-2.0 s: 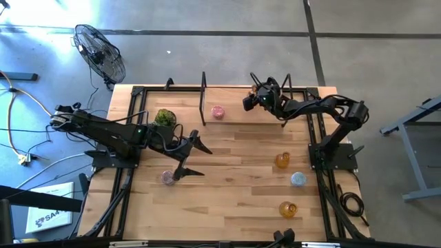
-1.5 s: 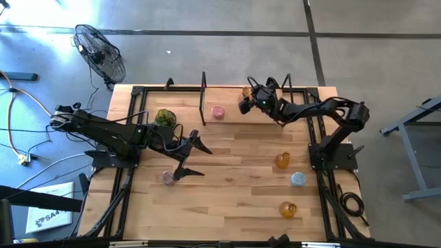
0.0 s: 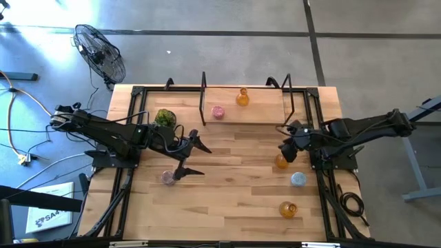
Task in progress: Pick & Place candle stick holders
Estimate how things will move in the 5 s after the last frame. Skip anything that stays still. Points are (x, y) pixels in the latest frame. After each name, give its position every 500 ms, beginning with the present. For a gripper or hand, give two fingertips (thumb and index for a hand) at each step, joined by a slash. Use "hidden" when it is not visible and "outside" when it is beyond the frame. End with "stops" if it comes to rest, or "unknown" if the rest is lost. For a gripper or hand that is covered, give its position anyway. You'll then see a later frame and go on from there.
robot's right gripper: (278, 148)/(282, 143) (276, 152)/(279, 148) (275, 153)/(279, 147) (273, 156)/(279, 149) (289, 155)/(299, 153) (284, 155)/(294, 151) (282, 158)/(292, 153) (283, 157)/(293, 152) (282, 158)/(292, 152) (281, 160)/(291, 153) (283, 159)/(289, 155)

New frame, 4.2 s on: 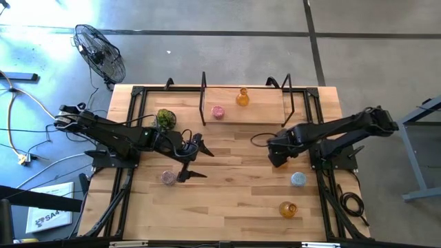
amber glass candle holder: (283, 161) (283, 161) hidden hidden hidden (269, 109) (267, 101) (269, 93) (270, 92) (270, 94) (269, 97)
robot's left gripper: (214, 157)/(207, 177) (213, 162)/(205, 181) (213, 163)/(204, 182) (213, 164)/(204, 183) (215, 163)/(206, 182) (216, 159)/(208, 179) (210, 127)/(212, 149) (207, 123)/(210, 144) (204, 124)/(208, 145) stops
robot's right gripper: (281, 158)/(291, 152) (281, 160)/(290, 154) (284, 160)/(290, 156) (277, 158)/(282, 153) (271, 144)/(276, 139) (272, 114)/(278, 110) (268, 98)/(274, 95) (270, 90)/(276, 87) (270, 89)/(276, 86) (270, 93)/(276, 89) (269, 95)/(276, 91)

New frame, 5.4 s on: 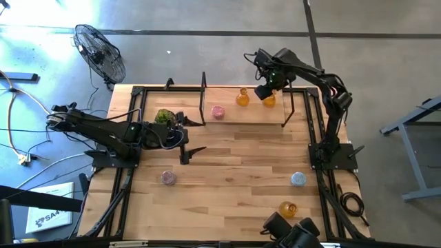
robot's left gripper: (204, 126)/(207, 147) (204, 125)/(207, 146) (203, 128)/(204, 149) (198, 129)/(199, 149) (188, 138)/(189, 159) (168, 165)/(163, 185) (162, 165)/(161, 184) (169, 170)/(167, 188) (169, 171)/(166, 189) stops
robot's right gripper: (270, 95)/(277, 91) (270, 90)/(277, 85) (265, 104)/(270, 96) (264, 115)/(268, 106) (262, 117)/(268, 108) (252, 135)/(257, 125) (248, 141)/(252, 131) (248, 150)/(251, 139) (249, 154)/(252, 143) stops

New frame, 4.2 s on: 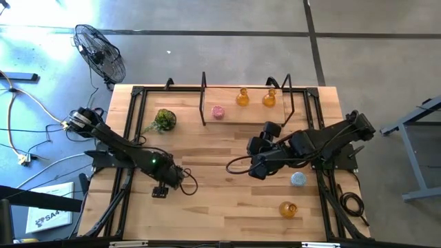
purple glass candle holder: hidden hidden hidden hidden hidden (191, 180) (200, 148) (209, 95) (215, 77) (218, 81) hidden
human hand: outside outside outside outside outside outside outside (178, 242)/(176, 230) (185, 237)/(185, 223) (194, 232)/(194, 217) (196, 235)/(194, 220)
robot's left gripper: (169, 171)/(166, 189) (174, 173)/(171, 190) (170, 171)/(168, 188) (171, 171)/(169, 188) (171, 172)/(170, 185) (186, 179)/(183, 192) (209, 150)/(202, 164) (214, 79)/(213, 94) (212, 74)/(212, 85) (219, 81)/(219, 91) (220, 83)/(225, 91)
robot's right gripper: (249, 154)/(252, 143) (249, 154)/(252, 143) (249, 154)/(252, 143) (249, 154)/(252, 143) (249, 154)/(252, 143) (249, 163)/(252, 152) (257, 182)/(260, 170) (260, 184)/(263, 172) (256, 169)/(260, 158) (255, 167)/(260, 156) (255, 164)/(259, 153)

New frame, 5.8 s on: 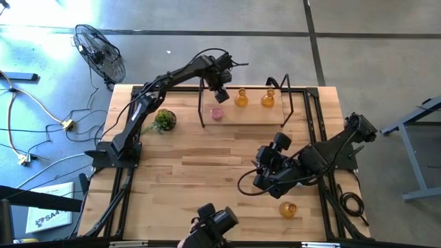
human hand: (200, 240)/(195, 226) (199, 239)/(196, 224) (197, 238)/(195, 223) (196, 238)/(194, 223) (197, 237)/(195, 221) (198, 237)/(197, 221) (200, 236)/(198, 220) (207, 237)/(204, 221) (209, 246)/(203, 234) outside outside
robot's left gripper: (217, 90)/(222, 99) (217, 95)/(220, 104) (214, 99)/(216, 108) (213, 99)/(215, 109) (214, 98)/(215, 109) (215, 96)/(217, 107) (215, 95)/(217, 107) (223, 89)/(225, 101) (225, 87)/(225, 101) (221, 107)/(216, 120) (225, 123)/(217, 136)
robot's right gripper: (253, 161)/(258, 150) (253, 161)/(258, 150) (253, 161)/(258, 150) (253, 160)/(258, 150) (253, 160)/(259, 150) (254, 160)/(259, 149) (254, 159)/(260, 148) (254, 158)/(260, 148) (258, 162)/(262, 151) (279, 188)/(286, 180) (293, 204)/(304, 201)

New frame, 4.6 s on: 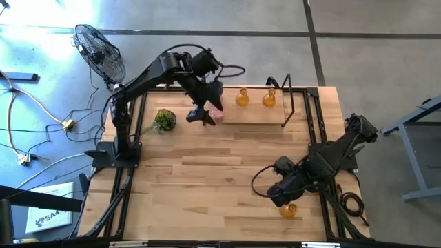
robot's left gripper: (222, 111)/(215, 124) (225, 124)/(217, 138) (223, 133)/(213, 146) (224, 133)/(214, 147) (224, 141)/(212, 154) (224, 142)/(211, 154) (223, 142)/(210, 154) (221, 144)/(209, 156) (219, 150)/(205, 160) (208, 141)/(191, 154) (202, 140)/(186, 152)
robot's right gripper: (282, 192)/(290, 185) (295, 208)/(306, 205) (288, 211)/(298, 206) (289, 214)/(299, 209) (288, 217)/(298, 213) (290, 214)/(301, 210) (287, 212)/(297, 208) (285, 210)/(294, 207) (285, 209)/(291, 206) (278, 180)/(284, 176) (272, 131)/(278, 126)

